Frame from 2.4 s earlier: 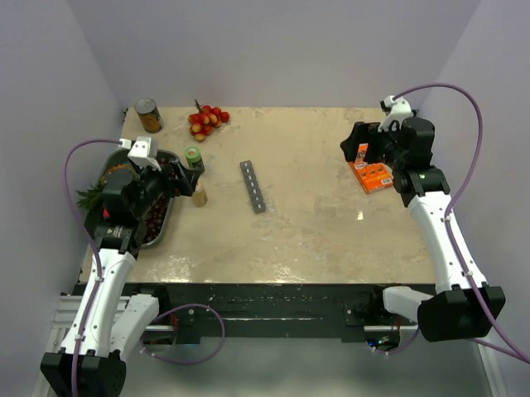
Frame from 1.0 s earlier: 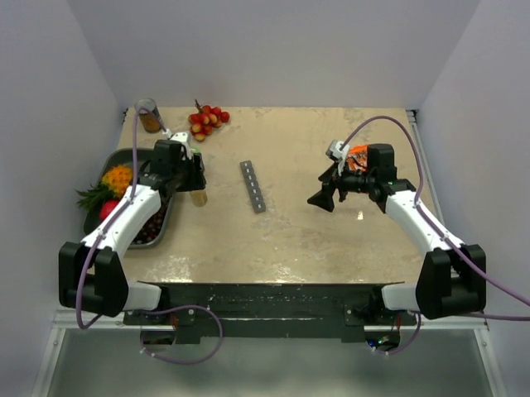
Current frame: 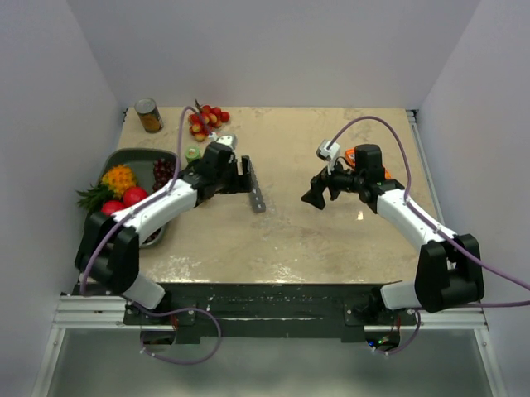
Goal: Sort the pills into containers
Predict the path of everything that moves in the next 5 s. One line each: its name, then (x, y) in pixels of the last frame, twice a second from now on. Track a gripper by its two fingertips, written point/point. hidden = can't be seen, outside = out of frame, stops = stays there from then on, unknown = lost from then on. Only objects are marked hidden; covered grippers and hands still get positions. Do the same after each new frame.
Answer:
grey weekly pill organizer: (253, 186) (253, 186) (253, 186) (261, 205) (263, 213) (257, 212) (262, 213) stops
robot's left gripper: (230, 186)/(253, 185) (242, 188)/(265, 186) (246, 192)/(258, 192) (254, 208)/(264, 213) (257, 213)/(265, 220) (251, 217)/(263, 218) (245, 212)/(272, 214) (213, 181)/(243, 190) (186, 194)/(217, 197) (182, 200)/(213, 202) (182, 204)/(214, 206)
robot's right gripper: (302, 198)/(316, 178) (305, 196)/(319, 176) (306, 196)/(320, 176) (308, 195)/(322, 176) (309, 195)/(323, 175) (309, 195)/(324, 175) (311, 194)/(325, 174) (301, 204)/(311, 182) (260, 226)/(273, 203) (254, 224)/(277, 210) (252, 226)/(270, 212)

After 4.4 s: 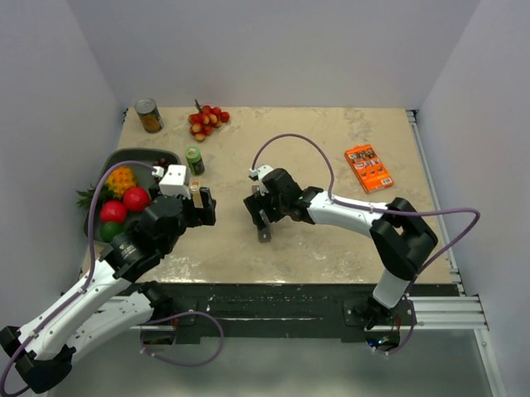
grey weekly pill organizer: (262, 213) (262, 213) (260, 218) (265, 227) (278, 230) stops
robot's left gripper: (182, 198)/(214, 200) (182, 204)/(214, 207) (182, 205)/(213, 208) (187, 207)/(217, 211) (194, 207)/(223, 215) (207, 206)/(234, 219) (230, 210)/(249, 233) (237, 211)/(253, 236) (240, 212)/(254, 237) (245, 215)/(255, 242) (252, 215)/(258, 242)
robot's right gripper: (255, 221)/(277, 206) (250, 226)/(271, 212) (257, 226)/(266, 217) (266, 232)/(272, 222) (284, 240)/(287, 223) (292, 238)/(293, 215) (295, 240)/(291, 214) (302, 237)/(299, 211) stops

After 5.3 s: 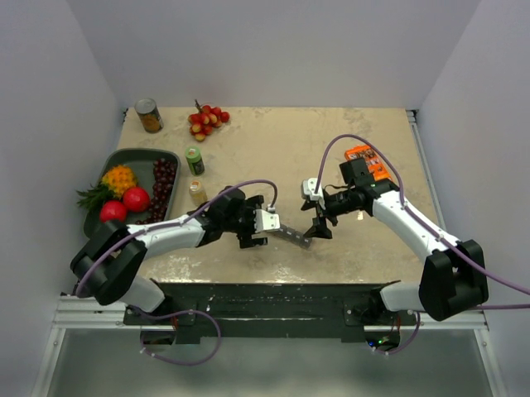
grey weekly pill organizer: (281, 231) (281, 230) (280, 229) (278, 235) (278, 235) (276, 236) (273, 236) stops
robot's left gripper: (260, 211)/(263, 238) (271, 216)/(270, 235) (268, 223)/(269, 235) (265, 225)/(268, 243) (266, 229)/(267, 241) (265, 229)/(266, 242) (259, 232)/(261, 244) stops
robot's right gripper: (304, 235)/(302, 209) (306, 234)/(304, 209) (307, 233)/(306, 208) (309, 232)/(308, 206) (310, 231)/(308, 206) (311, 234)/(309, 209) (311, 241)/(306, 217) (300, 238)/(295, 214) (302, 238)/(298, 218) (300, 239)/(296, 221) (299, 237)/(297, 225)

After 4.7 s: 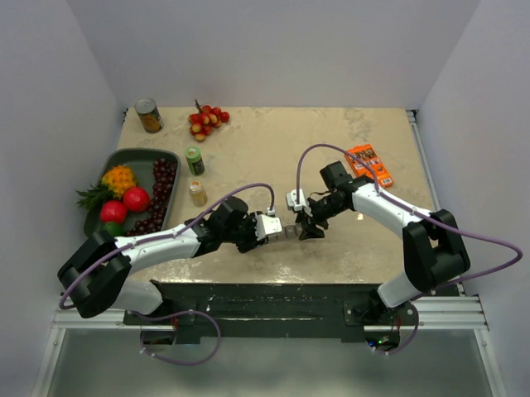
grey weekly pill organizer: (272, 235) (270, 236) (269, 236) (268, 238) (268, 238) (268, 238) (268, 238) (270, 230) (272, 223) stops
robot's left gripper: (260, 231)/(262, 244) (259, 231)/(261, 244) (254, 232)/(257, 245) (255, 234)/(257, 246) (255, 234)/(257, 247) (255, 235)/(257, 247) (255, 235)/(258, 247) (257, 226)/(261, 238) (256, 205)/(267, 228) (188, 170)/(217, 175) (181, 185)/(205, 185)
robot's right gripper: (300, 238)/(296, 222) (298, 236)/(296, 224) (294, 234)/(292, 226) (291, 208)/(294, 201) (295, 201)/(296, 190) (298, 236)/(298, 235) (294, 215)/(294, 215) (304, 198)/(311, 180) (313, 203)/(323, 182) stops

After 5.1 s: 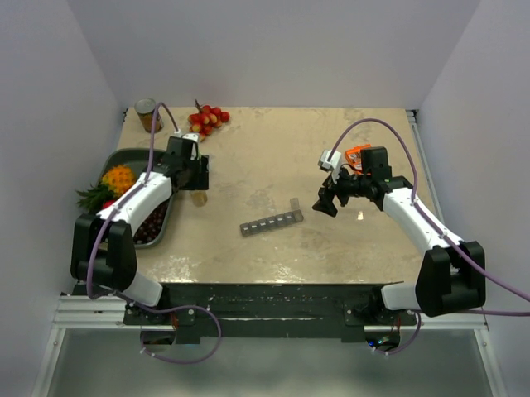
clear bottle of yellow pills: (198, 194) (203, 195) (219, 198) (253, 217) (278, 218) (284, 218) (283, 222) (283, 230) (284, 231) (285, 232) (286, 224)
robot's left gripper: (184, 184)/(205, 185) (192, 186)/(203, 187) (211, 188)/(222, 191) (244, 208)/(253, 210) (266, 206)/(274, 208) (274, 206)/(282, 208) (270, 206)/(283, 210) (250, 194)/(263, 223) (270, 214)/(273, 242) (276, 224)/(277, 236) (270, 220)/(276, 221)
robot's right gripper: (313, 207)/(323, 185) (313, 207)/(323, 185) (315, 201)/(324, 174) (300, 237)/(297, 207) (288, 232)/(287, 202) (282, 236)/(281, 214) (282, 237)/(280, 221) (286, 245)/(282, 229) (287, 247)/(282, 231) (288, 248)/(283, 232) (287, 238)/(285, 222)

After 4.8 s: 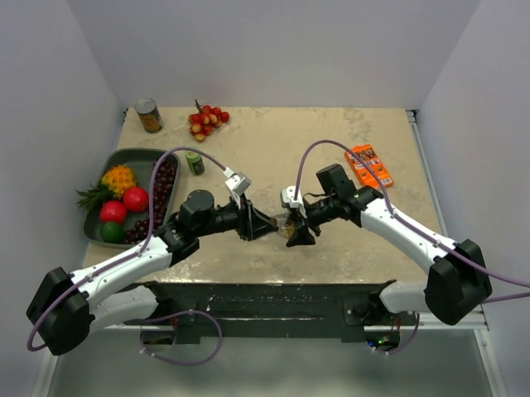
clear bottle of yellow pills: (285, 227) (289, 218) (291, 219) (292, 223) (292, 225) (293, 225) (295, 224) (298, 219) stops
robot's left gripper: (272, 222)/(277, 228) (270, 224)/(279, 215) (242, 206)/(258, 226) (265, 214)/(268, 246) (276, 214)/(276, 246) (284, 214)/(285, 237) (284, 218)/(288, 229) (283, 219)/(294, 213) (263, 212)/(276, 212) (263, 202)/(269, 234) (288, 206)/(290, 233)
robot's right gripper: (287, 242)/(285, 227) (289, 235)/(288, 219) (291, 231)/(290, 215) (294, 239)/(292, 223) (295, 240)/(292, 224) (295, 240)/(292, 224) (296, 240)/(294, 224) (298, 233)/(297, 218) (298, 230)/(298, 214) (300, 235)/(298, 218) (300, 235)/(298, 219)

